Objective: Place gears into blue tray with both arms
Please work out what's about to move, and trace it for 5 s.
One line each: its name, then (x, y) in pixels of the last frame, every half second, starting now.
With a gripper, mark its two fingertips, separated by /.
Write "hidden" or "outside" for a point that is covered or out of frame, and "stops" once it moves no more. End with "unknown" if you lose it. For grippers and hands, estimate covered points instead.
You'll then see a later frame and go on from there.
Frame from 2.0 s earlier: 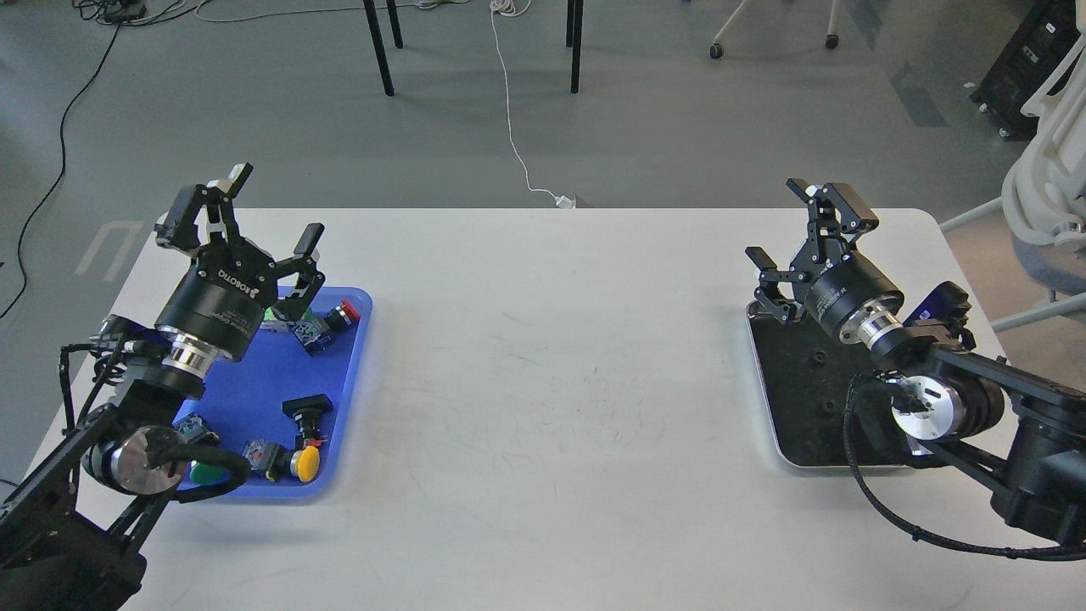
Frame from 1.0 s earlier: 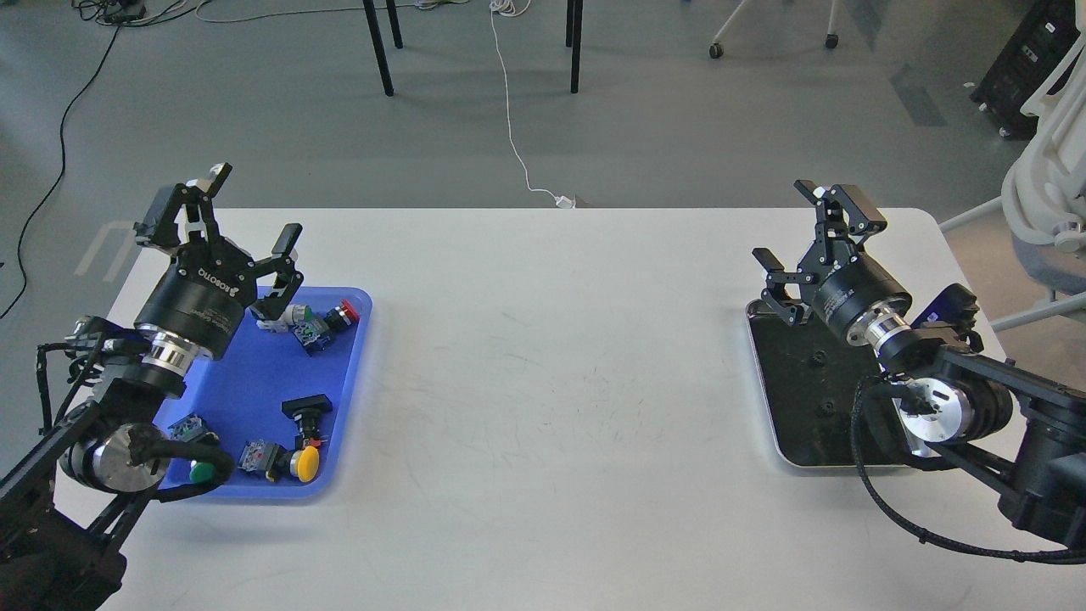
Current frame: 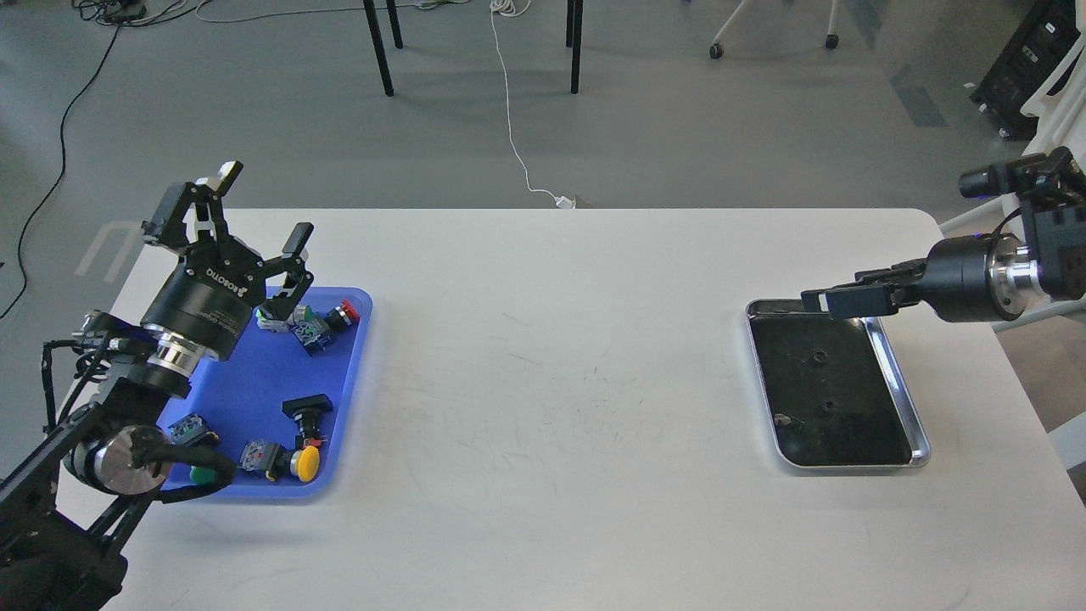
small black gear: (818, 358) (818, 358) (818, 358) (818, 358) (818, 358) (817, 358) (812, 353) (777, 326) (606, 338) (580, 376) (580, 392)
robot's right gripper: (806, 299)/(855, 283) (817, 346)/(861, 308) (813, 370)/(852, 340) (807, 364)/(838, 339) (814, 370)/(839, 351) (810, 369)/(832, 351) (812, 362)/(819, 356) (794, 315)/(802, 309) (612, 333)/(617, 324) (578, 376)/(583, 366) (577, 392)/(584, 380)

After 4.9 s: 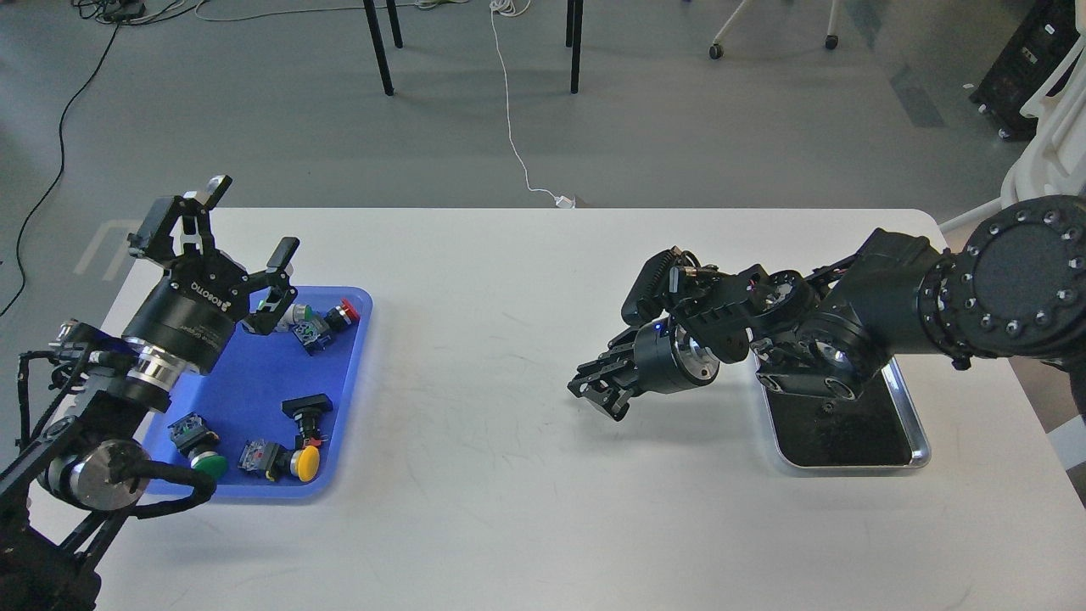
small black gear: (580, 390) (577, 401) (574, 401) (574, 401) (574, 401) (574, 401) (574, 401) (574, 401) (574, 401) (530, 340) (388, 320)
robot's left gripper: (224, 183)/(290, 238) (222, 185)/(288, 240) (222, 187)/(287, 243) (191, 176)/(258, 233) (286, 154)/(330, 211) (546, 357)/(509, 320) (590, 418)/(563, 362) (600, 426)/(577, 383) (589, 405)/(584, 395) (567, 368)/(563, 360) (383, 296)/(376, 287)
robot's right gripper: (577, 391)/(584, 380) (575, 405)/(585, 389) (568, 416)/(595, 372) (540, 267)/(585, 262) (802, 146)/(767, 207) (859, 225)/(808, 282) (876, 227)/(823, 283) (890, 230)/(837, 287) (895, 233)/(842, 290) (894, 234)/(842, 290) (887, 239)/(835, 295)

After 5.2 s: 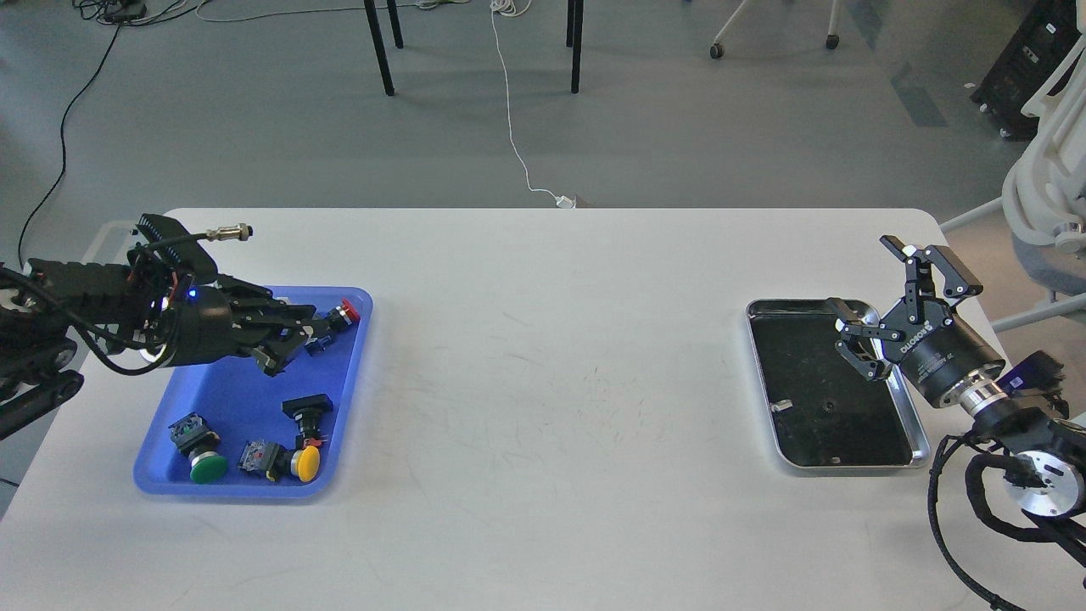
small black gear: (317, 321) (233, 363) (215, 387) (215, 387) (215, 387) hidden hidden hidden hidden hidden hidden
robot's left gripper: (325, 325)/(317, 317) (242, 365)/(232, 358) (241, 393)/(196, 360) (310, 266)/(261, 241) (359, 152)/(365, 203) (339, 186)/(383, 244) (337, 194)/(381, 252) (327, 187)/(374, 244) stops
robot's right gripper: (884, 239)/(833, 296) (884, 240)/(833, 296) (883, 240)/(832, 296) (888, 236)/(836, 292) (880, 231)/(830, 289) (835, 258)/(852, 297) (860, 413)/(909, 382) (822, 421)/(856, 392) (809, 419)/(835, 394) (811, 425)/(833, 404) (815, 427)/(834, 409)

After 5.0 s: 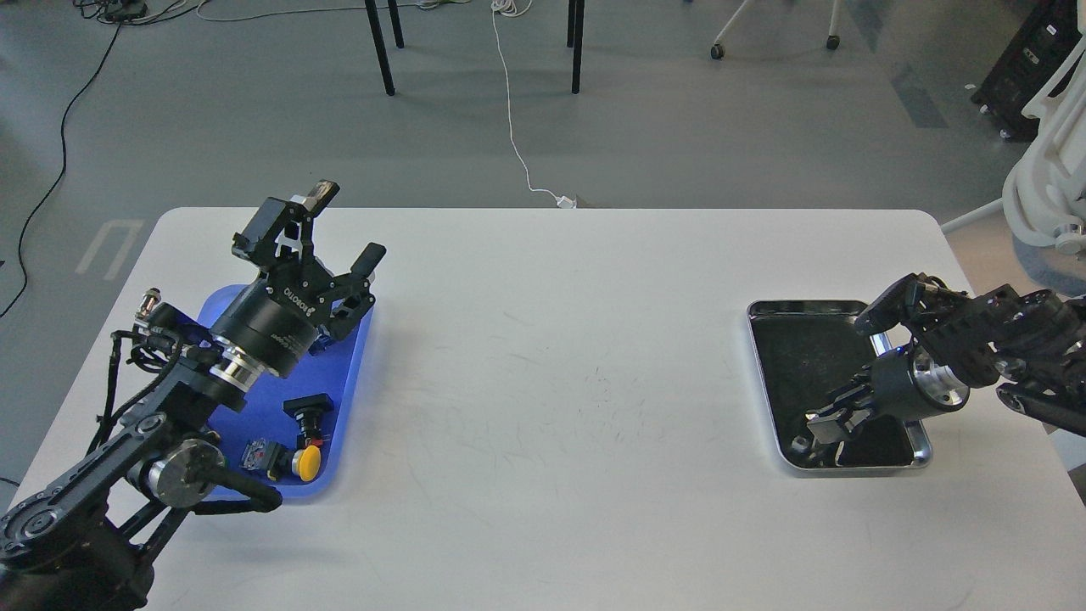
small black gear: (818, 416) (820, 414) (810, 388) (772, 355) (639, 348) (564, 385) (571, 403) stops
robot's left gripper: (330, 188)/(377, 245) (330, 188)/(377, 245) (331, 189)/(378, 246) (330, 189)/(377, 246) (331, 190)/(377, 247) (328, 204)/(374, 261) (327, 204)/(373, 260) (327, 205)/(372, 262) (322, 202)/(368, 258) (455, 238)/(454, 272) (587, 408)/(558, 354)
robot's right gripper: (815, 427)/(834, 409) (818, 419)/(831, 406) (816, 409)/(824, 401) (784, 349)/(793, 340) (630, 350)/(638, 340) (563, 383)/(570, 373) (568, 409)/(579, 393) (548, 409)/(575, 378) (591, 295)/(635, 282) (787, 181)/(776, 239) (835, 232)/(801, 291)

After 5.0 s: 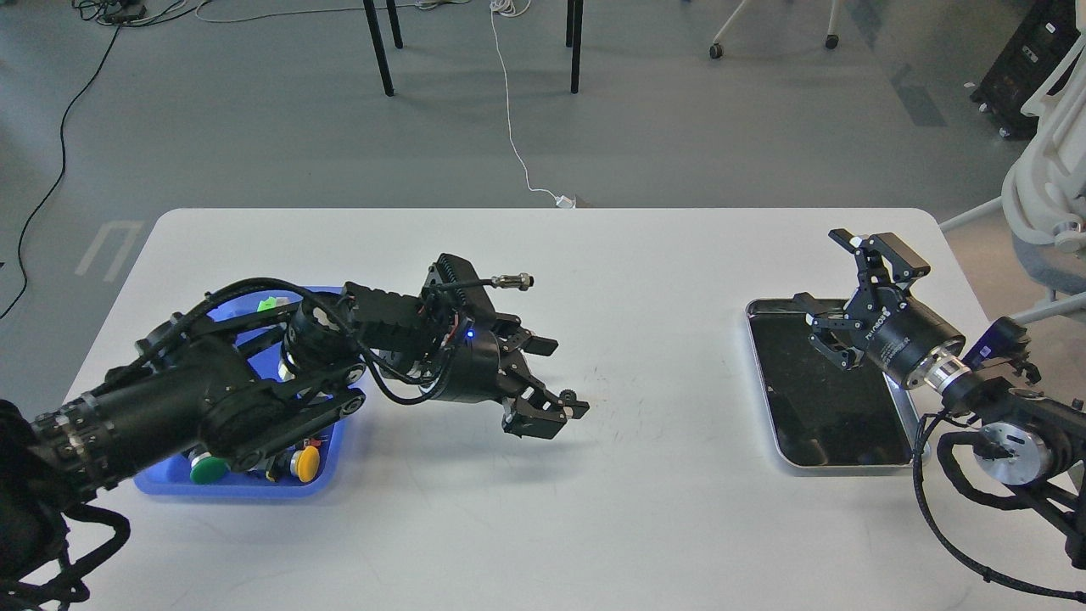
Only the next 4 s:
small black gear: (567, 399) (567, 399) (567, 399) (567, 399) (444, 334) (304, 350) (280, 365) (273, 369) (270, 370)
robot's left gripper: (588, 408)/(559, 353) (590, 413)/(569, 372) (585, 412)/(572, 388) (573, 403)/(570, 396) (438, 300)/(433, 293) (303, 360)/(296, 355) (292, 376)/(255, 352) (331, 262)/(284, 251) (388, 132)/(415, 188)

